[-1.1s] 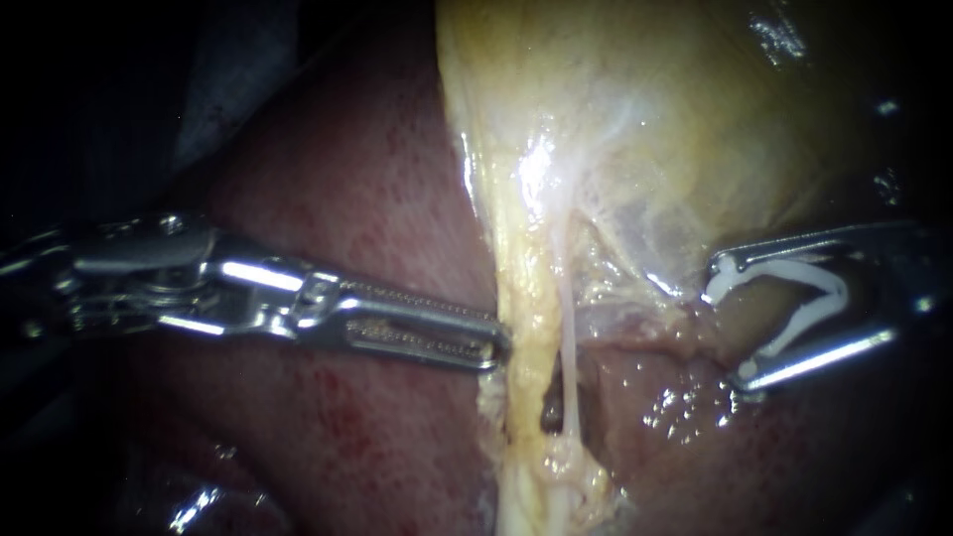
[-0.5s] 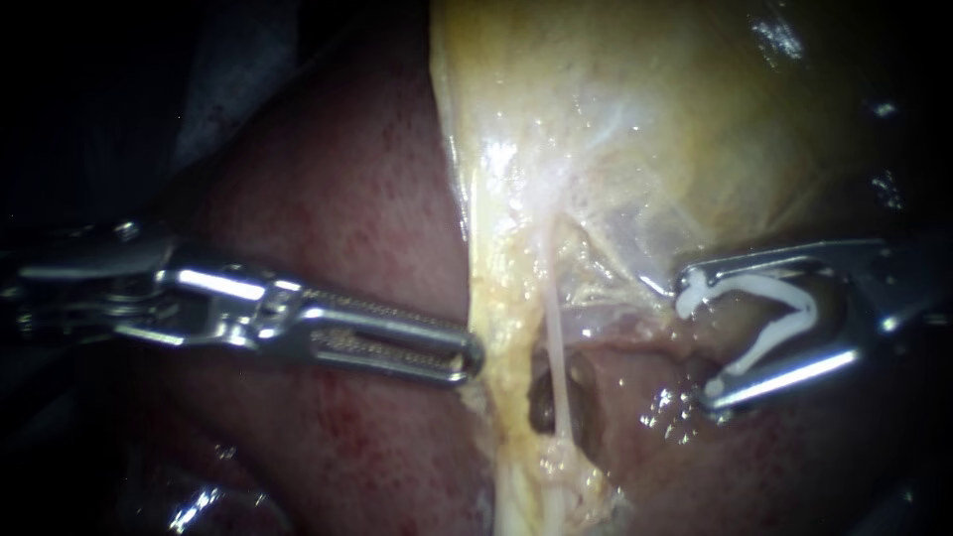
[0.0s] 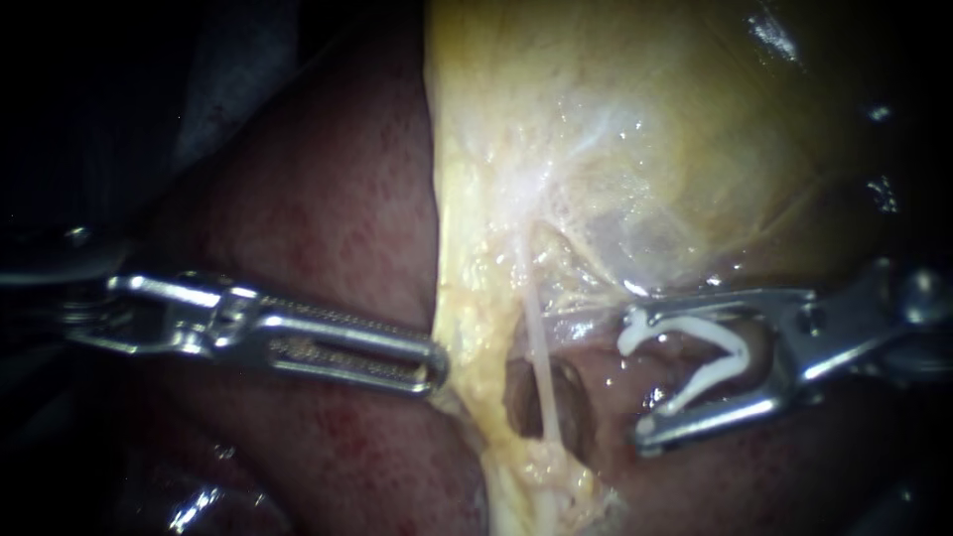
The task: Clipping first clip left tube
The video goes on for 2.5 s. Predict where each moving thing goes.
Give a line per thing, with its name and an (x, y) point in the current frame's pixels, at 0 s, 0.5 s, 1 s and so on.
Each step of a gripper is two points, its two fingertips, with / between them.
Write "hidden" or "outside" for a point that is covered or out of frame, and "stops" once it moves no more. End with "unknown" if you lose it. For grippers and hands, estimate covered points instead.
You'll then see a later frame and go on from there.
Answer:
white surgical clip: (685, 365) (591, 435) (543, 430) (515, 439) (507, 439) (498, 439)
right gripper: (622, 307)/(637, 444) (541, 396)/(542, 505) (496, 383)/(494, 491) (481, 389)/(457, 497) (468, 406)/(452, 482) (455, 423)/(446, 468)

